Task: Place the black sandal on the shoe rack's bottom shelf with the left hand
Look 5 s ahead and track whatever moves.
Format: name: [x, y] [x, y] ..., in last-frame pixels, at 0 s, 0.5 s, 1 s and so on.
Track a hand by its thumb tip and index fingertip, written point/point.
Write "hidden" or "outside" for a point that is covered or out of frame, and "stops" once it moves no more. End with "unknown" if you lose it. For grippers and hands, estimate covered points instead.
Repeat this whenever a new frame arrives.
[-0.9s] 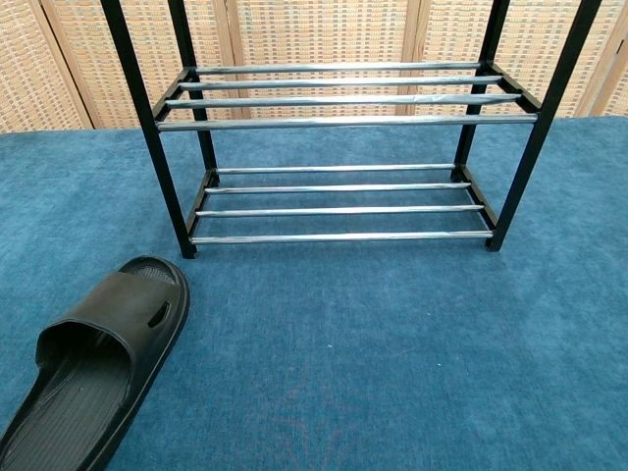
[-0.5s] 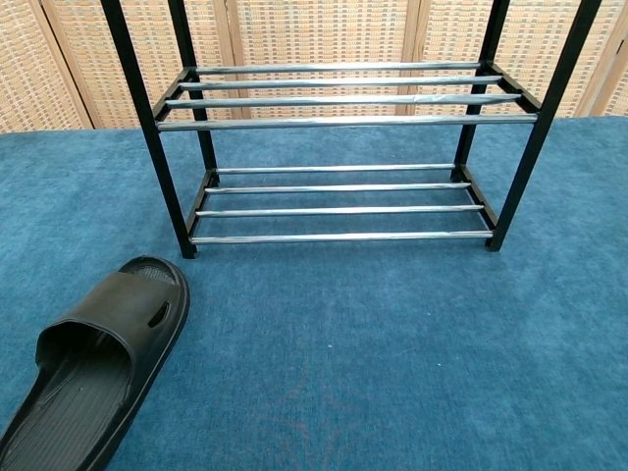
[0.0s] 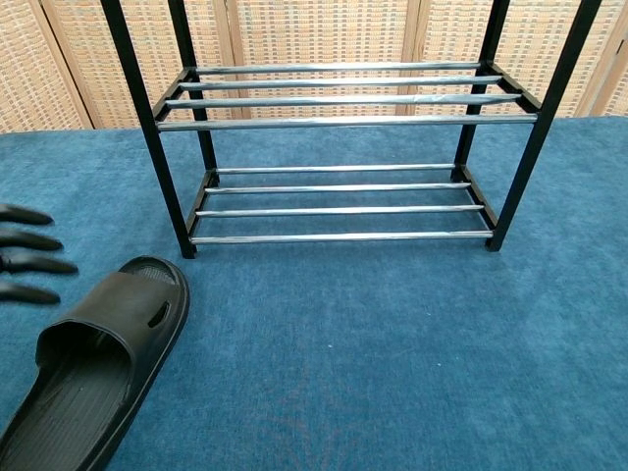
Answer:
black sandal: [93, 371] [94, 370] [96, 367] [96, 366] [97, 369] [95, 363] [153, 358] [220, 308] [248, 254] [250, 223] [240, 204]
silver and black robot hand: [0, 343]/[59, 299] [11, 394]/[118, 380] [19, 425]/[157, 430] [20, 425]/[159, 433] [27, 428]/[167, 440] [33, 427]/[144, 437] [84, 431]/[183, 456] [164, 361]/[254, 391] [202, 300]/[289, 322] [212, 268]/[296, 281] [205, 251]/[287, 260]

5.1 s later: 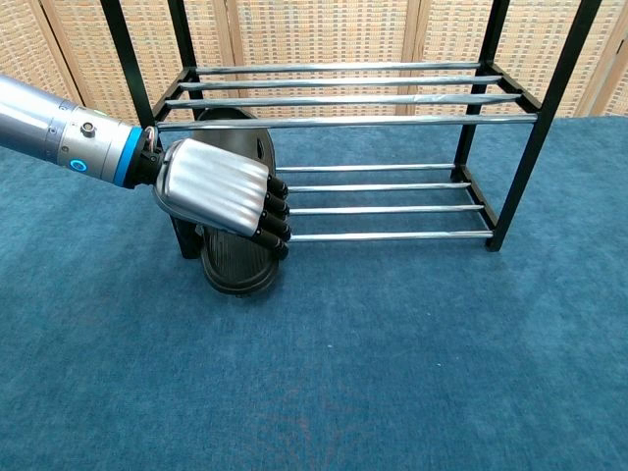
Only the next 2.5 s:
silver and black robot hand: [203, 247]/[285, 256] [198, 243]/[278, 252] [189, 250]/[292, 264] [147, 251]/[254, 278] [9, 316]/[133, 264] outside

